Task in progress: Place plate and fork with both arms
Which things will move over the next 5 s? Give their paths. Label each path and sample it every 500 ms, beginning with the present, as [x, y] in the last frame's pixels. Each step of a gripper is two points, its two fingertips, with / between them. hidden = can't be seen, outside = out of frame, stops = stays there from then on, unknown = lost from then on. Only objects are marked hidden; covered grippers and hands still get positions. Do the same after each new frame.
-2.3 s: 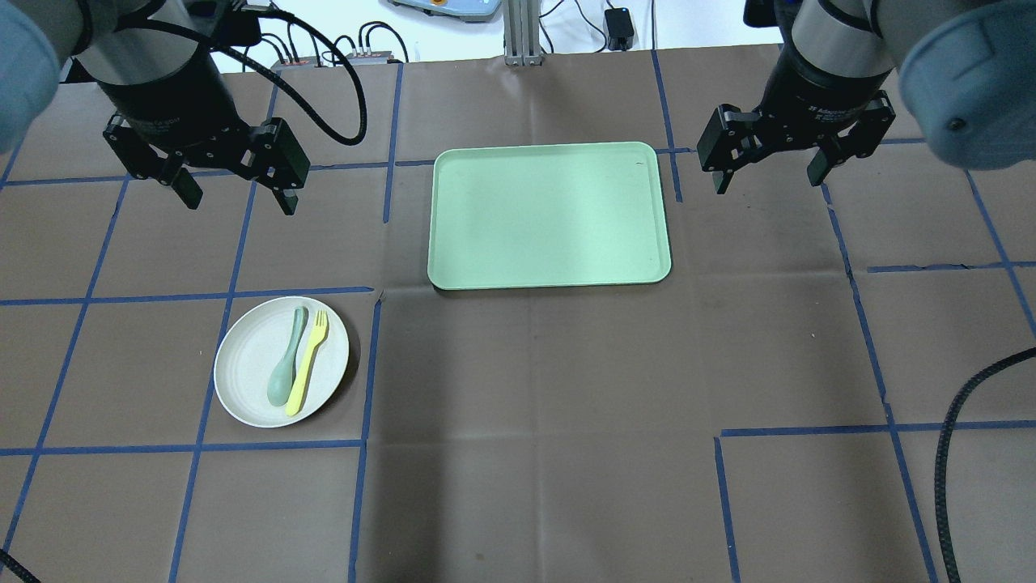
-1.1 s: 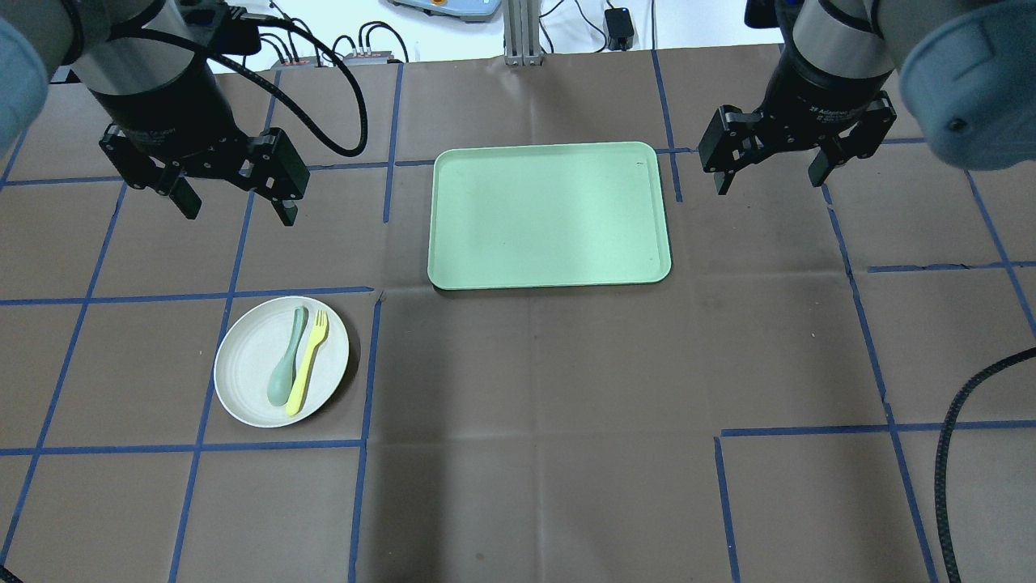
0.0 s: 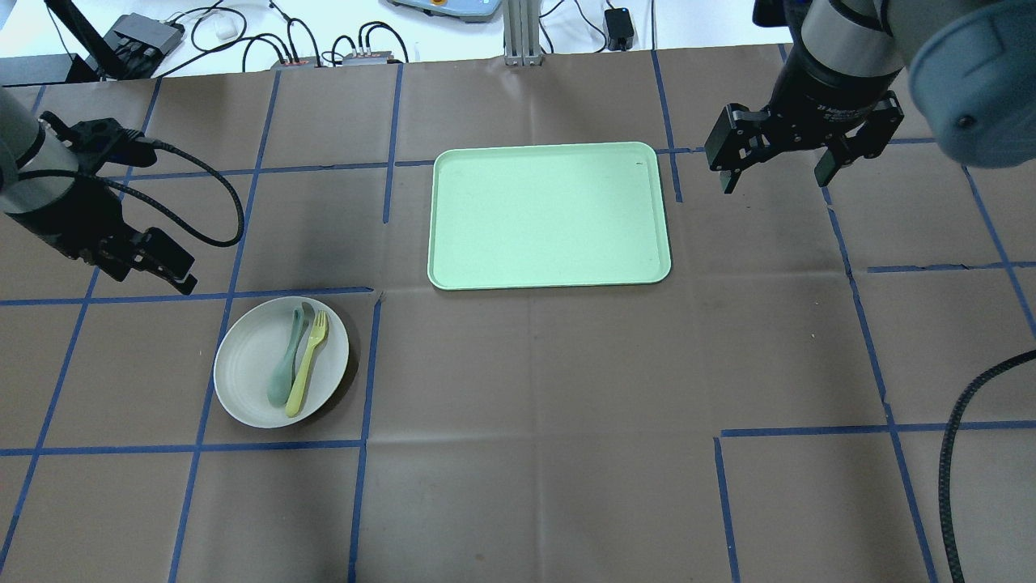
white round plate: [282, 361] [282, 361] [282, 361] [282, 361] [282, 361] [282, 361] [283, 361] [288, 350] [301, 331] [344, 303] [414, 260]
yellow fork: [308, 361] [308, 361] [308, 361] [308, 361] [308, 361] [308, 361] [309, 361] [313, 348] [325, 328] [367, 299] [435, 256]
pale green spoon: [287, 358] [287, 358] [287, 358] [287, 358] [287, 358] [287, 358] [288, 357] [293, 347] [305, 328] [347, 302] [417, 260]
robot's left gripper: [129, 274]/[192, 285] [177, 309]/[227, 314] [201, 327]/[245, 328] [205, 333]/[248, 336] [208, 338]/[251, 340] [213, 340]/[251, 342] [229, 344]/[242, 344] [233, 342]/[235, 342] [238, 329]/[240, 329] [283, 306]/[285, 305] [349, 260]/[351, 260]

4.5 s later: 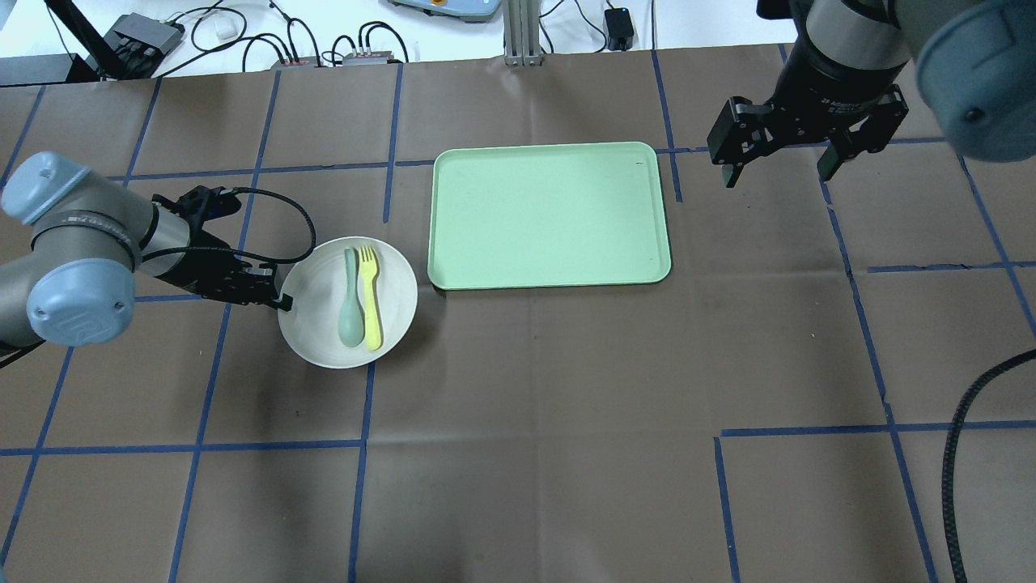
white round plate: [348, 301] [420, 257] [491, 214] [523, 200] [533, 199] stops
yellow fork: [371, 296] [440, 253] [508, 212] [539, 199] [548, 198] stops
pale green spoon: [351, 300] [422, 256] [490, 215] [522, 202] [531, 201] stops
robot's left gripper: [288, 303]/[290, 302] [355, 256]/[357, 256] [432, 212]/[434, 211] [465, 198]/[467, 197] [475, 198]/[478, 198] [464, 199]/[495, 192] [410, 183]/[466, 173] [303, 207]/[381, 204] [254, 255]/[339, 258] [233, 239]/[315, 237] [232, 230]/[313, 229]
robot's right gripper: [731, 179]/[818, 174] [730, 180]/[817, 175] [731, 180]/[818, 174] [731, 179]/[818, 174] [731, 178]/[818, 173] [731, 176]/[818, 171] [730, 171]/[817, 165] [729, 169]/[816, 163] [704, 173]/[788, 169] [611, 149]/[685, 145] [552, 152]/[615, 150]

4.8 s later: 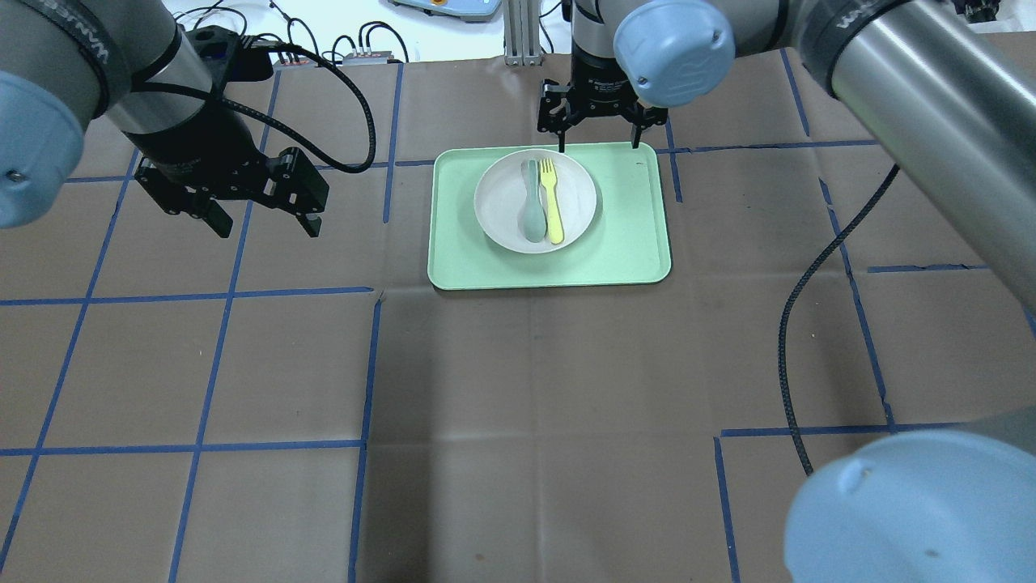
yellow fork: [552, 199] [552, 199] [552, 199] [552, 199] [552, 199] [552, 199] [553, 199] [554, 199] [556, 199] [558, 193] [562, 180]
robot's right gripper: [567, 146]/[634, 143] [534, 169]/[592, 168] [535, 186]/[585, 185] [548, 192]/[581, 191] [548, 196]/[575, 195] [548, 200]/[574, 199] [548, 203]/[573, 202] [551, 204]/[569, 203] [555, 203]/[565, 203] [556, 198]/[565, 197] [560, 182]/[569, 182]

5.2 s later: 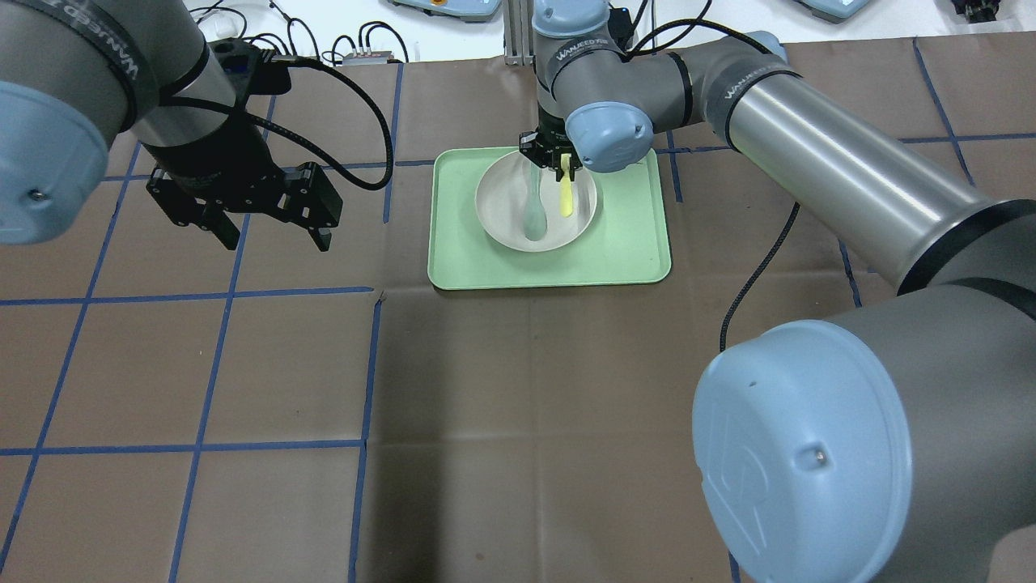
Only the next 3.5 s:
yellow fork: [565, 172] [595, 165] [631, 182] [638, 195] stops
robot's right gripper: [563, 175]/[573, 174] [590, 166]/[600, 166] [631, 185]/[640, 185] [635, 200]/[644, 200] [631, 197]/[641, 197] [622, 177]/[665, 176] [653, 153]/[716, 148] [709, 162]/[788, 156]

